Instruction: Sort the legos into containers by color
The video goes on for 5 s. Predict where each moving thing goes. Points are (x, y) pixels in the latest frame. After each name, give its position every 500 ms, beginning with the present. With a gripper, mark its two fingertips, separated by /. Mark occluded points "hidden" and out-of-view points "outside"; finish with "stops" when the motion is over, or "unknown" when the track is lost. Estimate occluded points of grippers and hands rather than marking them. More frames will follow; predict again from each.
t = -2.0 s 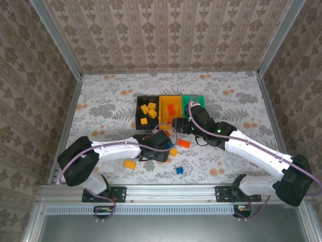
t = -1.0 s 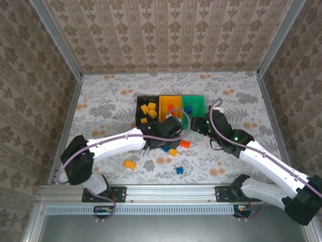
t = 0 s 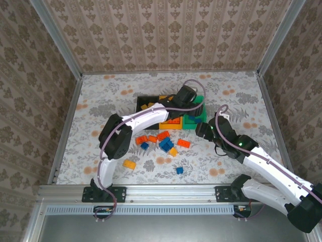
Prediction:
small blue brick: (180, 170) (180, 170) (180, 170) hidden hidden hidden hidden (188, 114) (188, 114) (188, 114) hidden
robot's left gripper: (187, 105)/(199, 108) (161, 116)/(178, 118) (138, 137)/(155, 138) (134, 141)/(152, 141) (134, 141)/(151, 141) (132, 144)/(149, 143) (131, 145)/(148, 144) (129, 145)/(146, 144) (128, 147)/(145, 145) (128, 147)/(145, 145) (126, 149)/(142, 146)
robot's right gripper: (200, 126)/(215, 130) (181, 146)/(196, 145) (173, 170)/(186, 165) (176, 169)/(181, 167) (186, 121)/(192, 121) (189, 107)/(196, 108) (182, 108)/(196, 110) (170, 148)/(182, 142) (168, 153)/(178, 147) (169, 152)/(173, 149) (146, 118)/(151, 116)

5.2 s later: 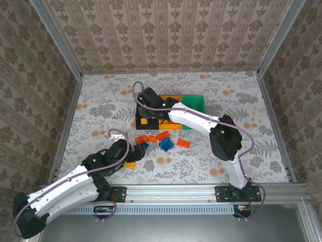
long yellow brick: (129, 164) hidden hidden hidden hidden (172, 165) hidden hidden hidden hidden (145, 116)
robot's left gripper: (124, 151)/(141, 148) (117, 158)/(135, 154) (125, 165)/(142, 163) (130, 164)/(147, 165) (136, 164)/(152, 168) (149, 147)/(164, 152) (132, 149)/(149, 150) (129, 149)/(145, 150) (127, 150)/(144, 149) (127, 152)/(143, 150) (127, 153)/(144, 151)
robot's right gripper: (143, 110)/(149, 109) (140, 108)/(152, 105) (149, 113)/(163, 110) (155, 115)/(169, 112) (159, 115)/(172, 113) (163, 122)/(177, 119) (171, 165)/(183, 157) (171, 168)/(179, 162) (163, 146)/(168, 144) (144, 109)/(150, 107) (141, 108)/(154, 105)

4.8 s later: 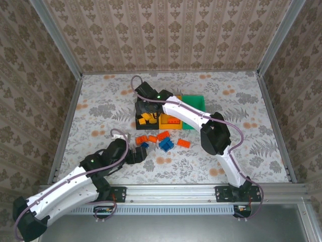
small blue brick: (144, 146) hidden hidden hidden hidden hidden hidden (198, 116) stops
robot's left gripper: (127, 152)/(144, 151) (134, 149)/(148, 150) (138, 147)/(149, 149) (143, 145)/(149, 146) (158, 139)/(164, 140) (186, 110)/(191, 112) (184, 104)/(198, 109) (150, 123)/(167, 126) (130, 142)/(147, 142) stops
robot's right gripper: (140, 109)/(152, 106) (151, 111)/(165, 109) (162, 115)/(176, 114) (165, 112)/(179, 111) (189, 113)/(204, 115) (205, 125)/(220, 129) (204, 126)/(219, 130) (177, 141)/(191, 138) (166, 143)/(174, 140) (167, 142)/(172, 140) (172, 143)/(178, 141)

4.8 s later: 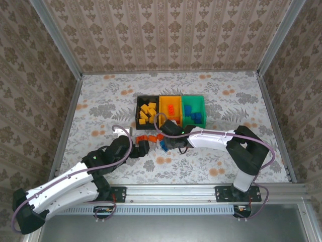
long blue brick: (165, 142) (166, 141) (166, 141) (166, 141) (166, 141) hidden hidden hidden (180, 151) hidden hidden
small blue brick: (166, 148) (166, 148) (166, 148) (166, 148) (166, 148) (166, 148) (167, 151) (170, 154) stops
robot's left gripper: (128, 144)/(146, 143) (128, 144)/(146, 143) (129, 144)/(146, 144) (132, 146)/(149, 146) (139, 142)/(157, 145) (159, 137)/(171, 143) (164, 140)/(170, 144) (166, 142)/(169, 144) (167, 143)/(175, 148) (170, 145)/(181, 154) (173, 145)/(185, 154)
robot's right gripper: (168, 142)/(174, 140) (173, 143)/(179, 142) (177, 133)/(181, 133) (191, 108)/(195, 108) (189, 107)/(200, 108) (194, 117)/(206, 119) (195, 116)/(207, 118) (196, 116)/(207, 117) (197, 118)/(209, 119) (198, 117)/(209, 119) (200, 115)/(212, 117)

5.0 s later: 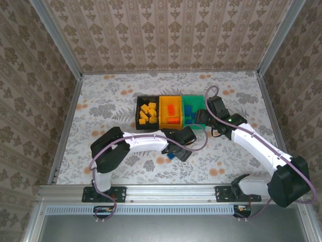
robot's left gripper: (173, 145)/(185, 154) (174, 145)/(182, 152) (179, 110)/(189, 114) (187, 103)/(199, 108) (169, 105)/(186, 110) (144, 136)/(161, 140) (135, 139)/(153, 142) (132, 142)/(150, 144) (131, 143)/(148, 145) (128, 145)/(146, 147) (143, 150)/(159, 155)
robot's right gripper: (200, 115)/(212, 117) (203, 116)/(214, 118) (208, 120)/(219, 123) (207, 121)/(220, 125) (192, 130)/(206, 131) (176, 138)/(194, 139) (178, 138)/(190, 139) (182, 139)/(192, 139) (166, 116)/(177, 116) (164, 107)/(178, 106) (172, 113)/(189, 113)

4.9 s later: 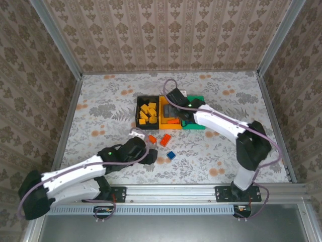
small blue brick: (171, 155) hidden hidden hidden hidden (193, 111) (194, 109) (195, 108) (195, 108) (195, 108) hidden
robot's left gripper: (137, 149)/(154, 152) (163, 151)/(175, 160) (167, 153)/(174, 159) (169, 153)/(173, 156) (181, 111)/(186, 113) (191, 101)/(200, 105) (180, 102)/(197, 108) (144, 130)/(161, 134) (132, 138)/(150, 140) (130, 139)/(147, 141) (129, 141)/(147, 142)
robot's right gripper: (169, 111)/(185, 110) (185, 123)/(202, 124) (191, 122)/(208, 125) (198, 122)/(215, 126) (205, 125)/(222, 130) (206, 126)/(222, 131) (201, 126)/(218, 131) (173, 137)/(189, 138) (161, 136)/(175, 137) (171, 141)/(178, 142) (174, 129)/(180, 129)

